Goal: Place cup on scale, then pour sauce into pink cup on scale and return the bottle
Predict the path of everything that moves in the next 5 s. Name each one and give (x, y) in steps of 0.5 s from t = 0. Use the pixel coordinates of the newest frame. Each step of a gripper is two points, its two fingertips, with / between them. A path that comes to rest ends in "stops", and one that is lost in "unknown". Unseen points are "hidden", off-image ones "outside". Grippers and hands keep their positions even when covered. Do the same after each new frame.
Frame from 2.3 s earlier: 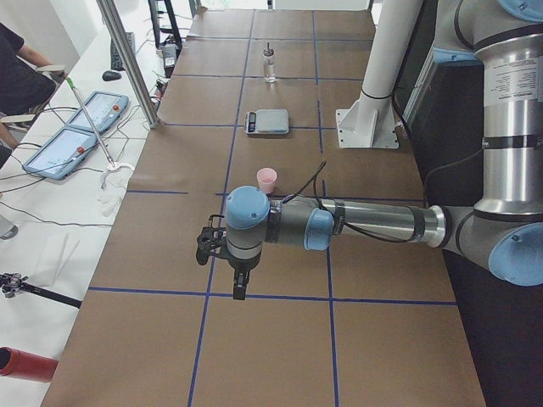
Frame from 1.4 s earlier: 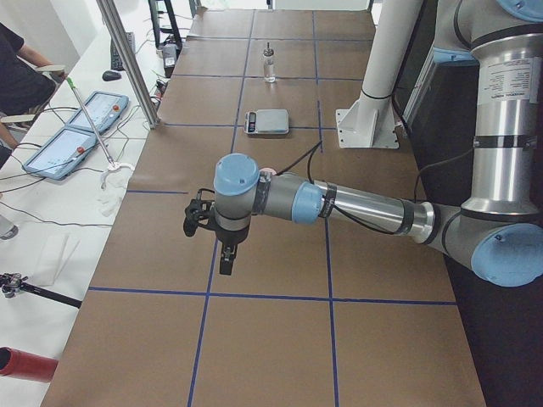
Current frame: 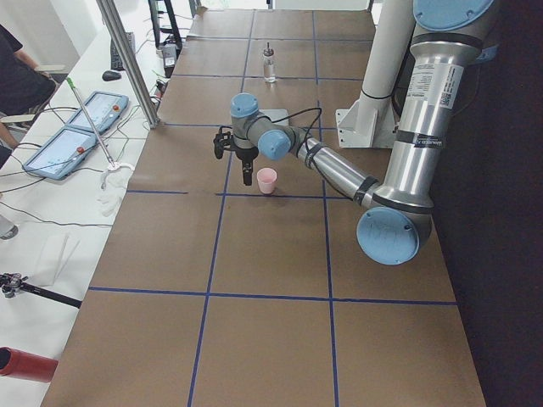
pink cup: (266, 181) (266, 181) (266, 181) (266, 181) (266, 175) (264, 157) (263, 140) (262, 121) (266, 102) (266, 105) (267, 109)
robot's left gripper: (248, 184)/(249, 165) (258, 188)/(256, 170) (267, 191)/(264, 173) (271, 192)/(268, 175) (271, 193)/(269, 180) (270, 186)/(270, 183) (270, 163)/(270, 163) (266, 123)/(266, 122) (272, 104)/(272, 104) (271, 107)/(271, 107) (272, 110)/(272, 109)

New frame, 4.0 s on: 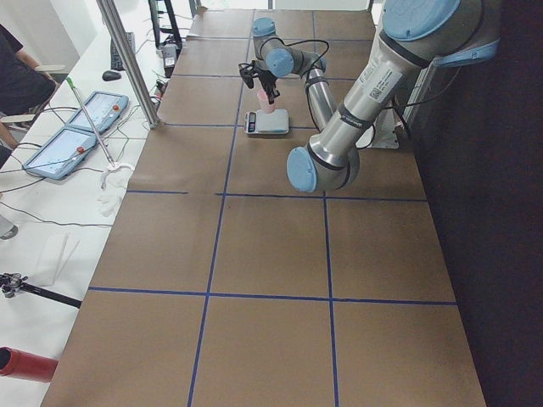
pink cup: (266, 102) (266, 105) (267, 109) stops
robot's left gripper: (272, 104)/(272, 104) (271, 107)/(271, 106) (272, 110)/(272, 109) (273, 113)/(273, 112) (279, 111)/(270, 100) (279, 103)/(270, 90) (276, 109)/(268, 94) (269, 122)/(264, 105) (259, 132)/(256, 114) (251, 145)/(251, 127) (237, 174)/(247, 157)
robot's right gripper: outside outside outside outside outside (267, 1)/outside outside (284, 11)/(286, 6) (290, 41)/(291, 33) (294, 50)/(295, 41) (287, 51)/(288, 42)

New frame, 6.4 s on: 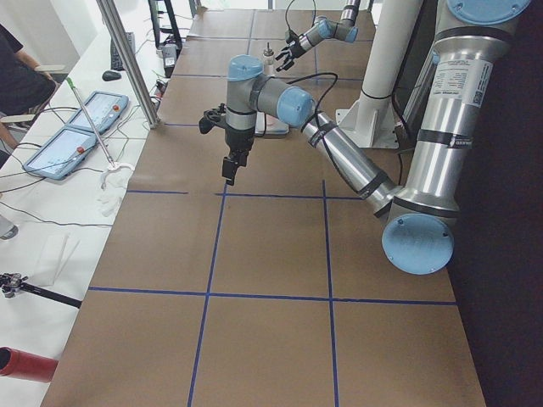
clear glass sauce bottle: (269, 65) (269, 65) (269, 65) (269, 65) (267, 65) (262, 57) (254, 40) (254, 38) (262, 55) (264, 62) (263, 66)
robot's left gripper: (231, 184)/(242, 167) (231, 184)/(242, 167) (230, 183)/(242, 166) (229, 182)/(241, 165) (228, 181)/(240, 164) (226, 180)/(238, 162) (225, 179)/(237, 162) (222, 186)/(237, 169) (219, 211)/(234, 192) (204, 265)/(225, 243) (199, 276)/(220, 253)
robot's right gripper: (278, 70)/(277, 60) (277, 74)/(277, 63) (275, 73)/(274, 62) (270, 73)/(270, 61) (267, 72)/(267, 61) (260, 65)/(260, 58) (253, 45)/(252, 38) (249, 46)/(248, 37) (261, 67)/(258, 55) (263, 71)/(260, 57) (261, 75)/(259, 61)

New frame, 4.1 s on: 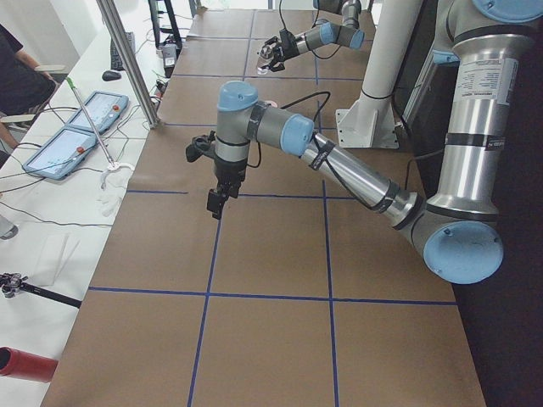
clear glass sauce bottle: (264, 59) (264, 63) (263, 67) (262, 71) (261, 71) (259, 70) stops
robot's left gripper: (216, 223)/(233, 203) (202, 272)/(224, 250) (199, 276)/(220, 253) (200, 278)/(220, 254) (199, 281)/(220, 257) (199, 283)/(219, 258) (200, 285)/(220, 260) (199, 287)/(219, 262) (196, 294)/(216, 269) stops
robot's right gripper: (262, 69)/(259, 56) (262, 71)/(259, 58) (261, 76)/(259, 62) (262, 80)/(260, 67) (259, 80)/(257, 67) (255, 76)/(253, 64) (255, 76)/(252, 65) (254, 76)/(252, 65) (253, 71)/(251, 62) stops

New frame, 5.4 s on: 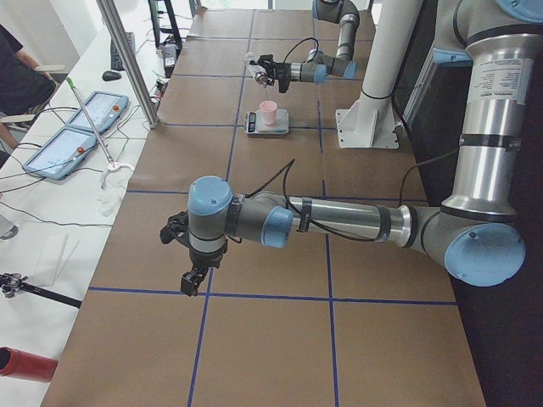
clear glass sauce bottle: (257, 69) (256, 76) (259, 74) (261, 69) (257, 64) (255, 60) (253, 57) (254, 58) (258, 59) (261, 60) (263, 61)
robot's left gripper: (194, 292)/(215, 267) (194, 291)/(214, 266) (191, 288)/(212, 263) (189, 282)/(211, 258) (188, 277)/(210, 254) (186, 271)/(208, 248) stops
robot's right gripper: (253, 79)/(251, 67) (254, 85)/(252, 72) (256, 82)/(253, 68) (259, 75)/(257, 65) (252, 67)/(252, 59) (248, 61)/(251, 55) (248, 61)/(252, 55) (251, 62)/(255, 56) (255, 63)/(258, 57) (257, 64)/(261, 58) (259, 65)/(262, 59)

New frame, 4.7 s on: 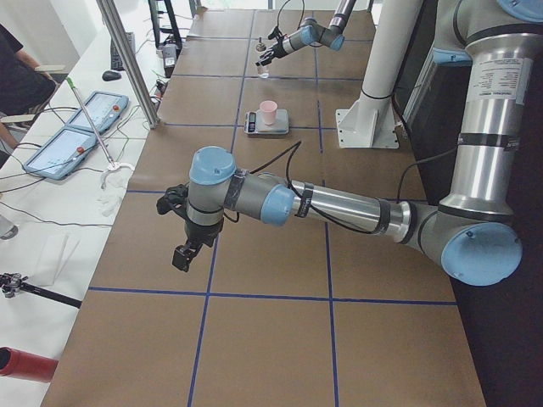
robot's right gripper: (258, 64)/(261, 58) (259, 65)/(262, 59) (259, 66)/(263, 60) (260, 67)/(263, 60) (260, 67)/(263, 60) (261, 68)/(265, 59) (265, 70)/(269, 61) (277, 71)/(281, 60) (295, 68)/(299, 57) (307, 55)/(310, 44) (298, 36)/(298, 25)

